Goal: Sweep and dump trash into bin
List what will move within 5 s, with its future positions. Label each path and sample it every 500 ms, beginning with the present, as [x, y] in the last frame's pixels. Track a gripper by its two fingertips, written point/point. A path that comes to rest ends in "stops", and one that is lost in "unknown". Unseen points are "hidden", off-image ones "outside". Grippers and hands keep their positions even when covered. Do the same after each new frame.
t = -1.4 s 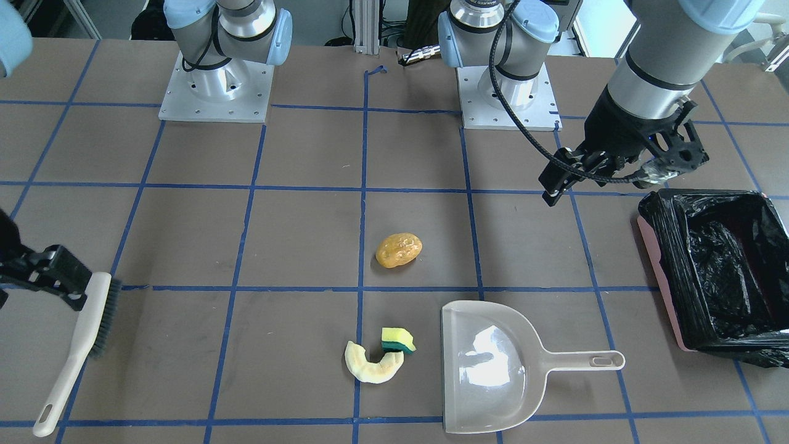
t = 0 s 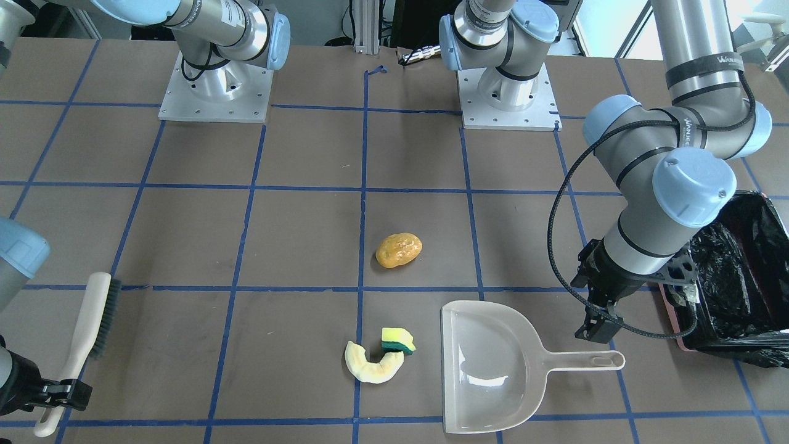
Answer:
white hand brush: [83, 344] [83, 344] [83, 344] [80, 347] [80, 351] [107, 353] [174, 355] [241, 358] [294, 360] [335, 363] [377, 366]
pale plastic dustpan: [503, 365] [503, 365] [503, 365] [505, 366] [509, 367] [525, 361] [514, 365] [504, 369] stops
yellow-green sponge: [397, 339] [397, 339] [397, 339] [397, 339] [397, 339] [397, 339] [397, 339] [397, 339] [404, 339] [416, 338] [428, 337]
pale curved melon slice: [372, 365] [372, 365] [372, 365] [372, 365] [372, 365] [372, 365] [372, 365] [372, 365] [381, 369] [397, 375] [413, 382]
robot's left gripper: [575, 287]/[579, 333] [581, 332]/[589, 381] [577, 346]/[583, 395] [575, 348]/[581, 392] [580, 362]/[582, 380] [598, 357]/[600, 375] [577, 356]/[580, 374] stops
robot's right gripper: [84, 405]/[34, 406] [92, 401]/[47, 405] [82, 400]/[39, 407] [72, 405]/[48, 409] [70, 411]/[53, 414] [82, 417]/[66, 416] [164, 412]/[149, 407] [231, 419]/[216, 414] [272, 421]/[258, 417] [308, 434]/[294, 429] [359, 433]/[344, 427]

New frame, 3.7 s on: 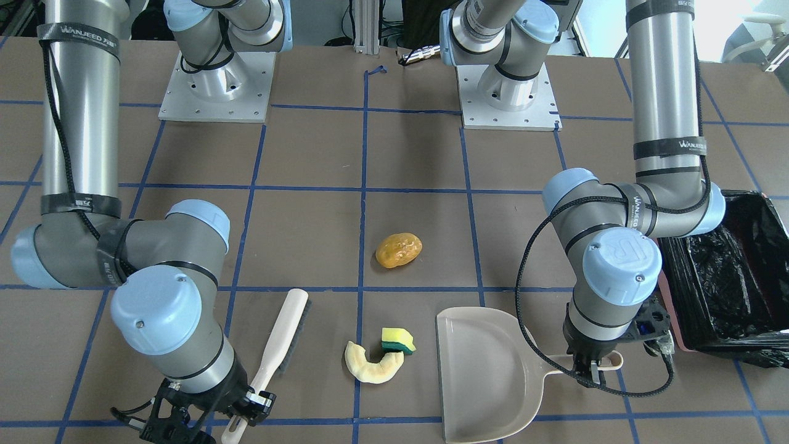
white hand brush: [271, 359] [313, 362] [354, 364] [393, 366] [421, 365] [444, 359] [464, 347] [418, 326] [369, 285] [322, 240] [321, 231]
pale plastic dustpan: [499, 371] [499, 370] [499, 369] [499, 369] [499, 368] [499, 367] [499, 366] [498, 364] [496, 342] [493, 315] [494, 288]
yellow-green sponge: [397, 339] [409, 338] [421, 337] [435, 337] [455, 339] [473, 337] [491, 332] [484, 338] [480, 320] [479, 296] [479, 272]
pale curved melon slice: [372, 365] [388, 372] [404, 378] [422, 385] [442, 391] hidden hidden [457, 393] [455, 370] [452, 342] [454, 316]
robot's left gripper: [573, 356]/[577, 374] [572, 355]/[576, 373] [572, 355]/[576, 373] [572, 355]/[576, 372] [571, 355]/[575, 372] [571, 354]/[575, 372] [572, 354]/[576, 371] [571, 352]/[574, 369] [574, 345]/[577, 362] [565, 311]/[567, 327] [559, 273]/[561, 288]
robot's right gripper: [254, 419]/[239, 415] [287, 424]/[273, 420] [332, 437]/[317, 432] [378, 426]/[363, 421] [411, 425]/[396, 420] [441, 416]/[425, 412] [459, 402]/[443, 398] [419, 391]/[402, 387] [328, 352]/[312, 346] [292, 295]/[279, 288] [287, 274]/[275, 267]

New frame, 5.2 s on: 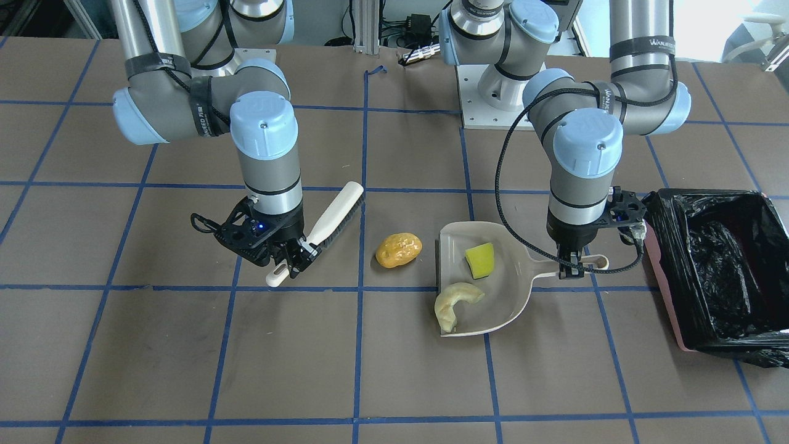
white hand brush: [323, 229] [335, 236] [348, 244] [370, 258] [393, 271] [416, 280] [438, 289] [417, 279] [391, 267] [275, 283] [158, 300]
pale plastic dustpan: [494, 275] [489, 271] [485, 266] [485, 266] [485, 266] [485, 267] [485, 268] stops
golden-brown potato: [398, 250] [398, 250] [399, 251] [411, 255] [425, 260] [450, 266] [475, 272] stops
yellow-green sponge: [480, 260] [474, 256] [469, 253] [469, 253] [470, 253] [482, 253] stops
robot's left gripper: [561, 263]/[564, 278] [552, 255]/[554, 269] [548, 255]/[550, 269] [548, 256]/[550, 269] [549, 256]/[551, 270] [549, 256]/[552, 270] [550, 257]/[552, 270] [549, 257]/[551, 271] [548, 258]/[550, 272] [537, 260]/[539, 274] [539, 262]/[543, 276]
robot's right gripper: [295, 274]/[283, 267] [310, 277]/[299, 271] [325, 289]/[313, 283] [348, 299]/[336, 294] [375, 320]/[362, 315] [406, 339]/[392, 334] [427, 339]/[413, 335] [413, 332]/[398, 328] [381, 320]/[366, 316] [287, 334]/[270, 331] [145, 364]/[127, 362]

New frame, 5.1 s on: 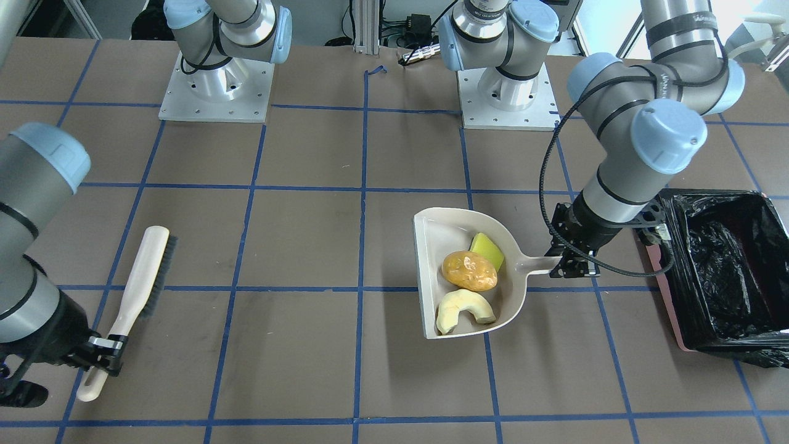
white hand brush: [132, 303] [109, 325] [85, 346] [77, 356] [81, 355] stops
pale plastic dustpan: [478, 270] [570, 253] [661, 236] [730, 221] [765, 215] [777, 224] [776, 233] [776, 242] [778, 249] [784, 247] [768, 246]
golden-brown potato: [470, 270] [563, 254] [657, 237] [731, 221] [769, 215] [781, 223] [757, 245] [733, 267] [714, 283] [713, 281] hidden
yellow-green sponge: [487, 252] [576, 234] [666, 217] [741, 201] [778, 192] hidden hidden hidden [744, 281] [758, 300] [759, 300]
pale curved melon slice: [464, 308] [558, 290] [652, 273] [723, 254] [757, 246] [771, 253] [772, 264] [773, 275] [775, 282] [774, 282] [759, 296]
robot's left gripper: [549, 261]/[554, 276] [623, 258]/[631, 275] [739, 245]/[750, 261] outside outside outside outside outside outside outside outside
robot's right gripper: [120, 370]/[103, 369] [66, 415]/[49, 415] [54, 430]/[36, 431] [58, 427]/[40, 428] [62, 425]/[45, 425] [65, 424]/[49, 424] [70, 422]/[49, 423] [75, 420]/[37, 421] [70, 405]/[29, 406] [89, 337]/[43, 340] [157, 276]/[109, 282]

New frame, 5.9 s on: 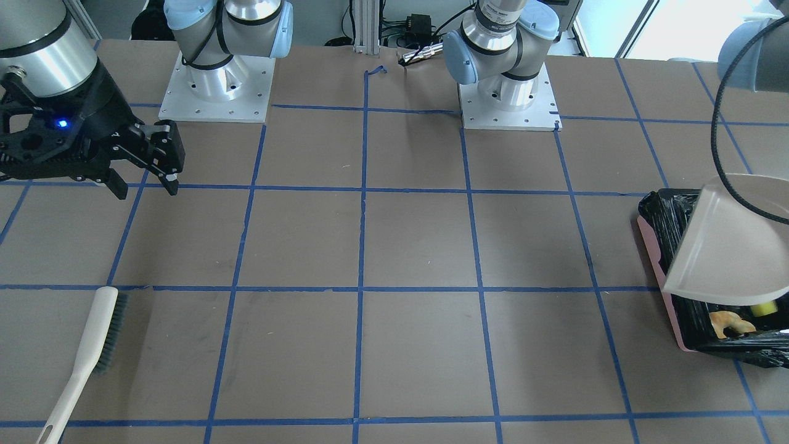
pale plastic dustpan: [737, 244] [670, 278] [603, 312] [536, 346] [525, 349] [515, 351] [514, 356] stops
robot's left gripper: outside [758, 278]/[761, 296] [665, 313]/[671, 331] [613, 336]/[617, 354] [593, 347]/[596, 364] [588, 346]/[590, 364] [588, 352]/[590, 369] [587, 353]/[590, 370] [586, 352]/[590, 369] [590, 344]/[597, 373] [603, 331]/[610, 375]
robot's right gripper: [177, 190]/[128, 194] [176, 182]/[140, 184] [193, 173]/[123, 178] [196, 172]/[128, 177] stops

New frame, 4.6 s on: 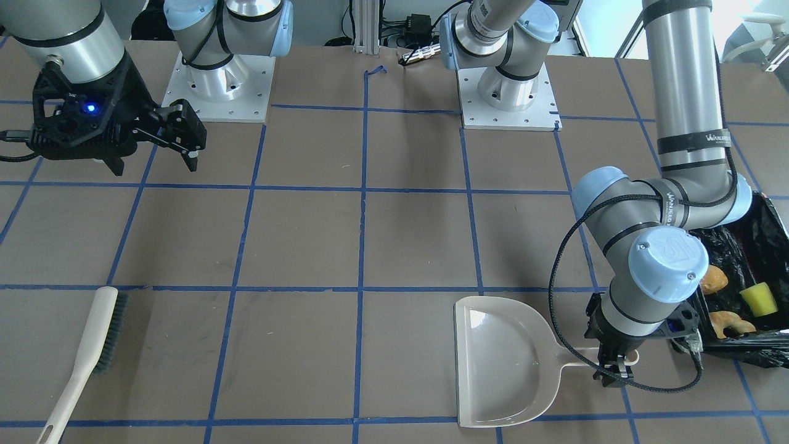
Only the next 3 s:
robot's left gripper: [591, 341]/[598, 374] [607, 330]/[611, 374] [643, 310]/[613, 348] [620, 271]/[577, 299] [603, 226]/[553, 246] [586, 190]/[528, 194] [567, 188]/[509, 188]

